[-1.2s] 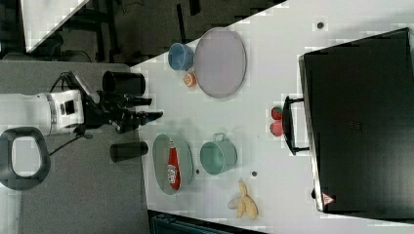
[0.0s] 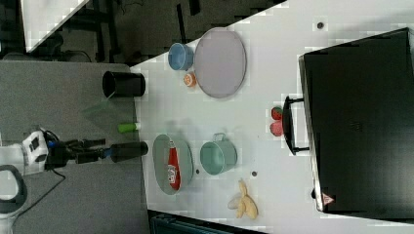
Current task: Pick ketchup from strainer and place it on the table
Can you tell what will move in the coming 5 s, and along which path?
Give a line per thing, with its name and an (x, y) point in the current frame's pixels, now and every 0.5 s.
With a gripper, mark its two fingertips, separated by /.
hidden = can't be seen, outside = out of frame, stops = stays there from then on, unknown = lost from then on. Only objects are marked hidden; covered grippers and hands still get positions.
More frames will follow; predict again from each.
red ketchup bottle: (173, 167) (173, 167) (173, 167) (173, 167) (171, 167) (157, 168) (143, 168) (134, 158) (128, 142) (140, 127) (180, 116)
black robot gripper: (112, 152)/(105, 142) (126, 163)/(120, 159) (147, 169)/(140, 169) (174, 168)/(167, 168) (175, 167)/(169, 167) (162, 169)/(156, 168) (150, 171)/(143, 169) (142, 162)/(135, 159) (137, 147)/(129, 143) (149, 133)/(141, 126) (190, 123)/(181, 113)

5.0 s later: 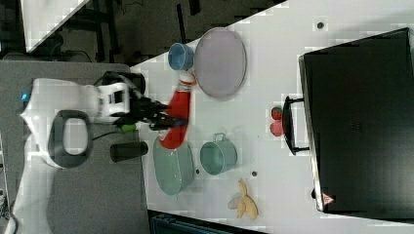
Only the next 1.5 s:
red ketchup bottle: (177, 115) (213, 125) (236, 129) (249, 129)
black robot gripper: (188, 122)/(178, 112) (223, 132)/(213, 124) (242, 138)/(233, 131) (249, 142)/(241, 134)

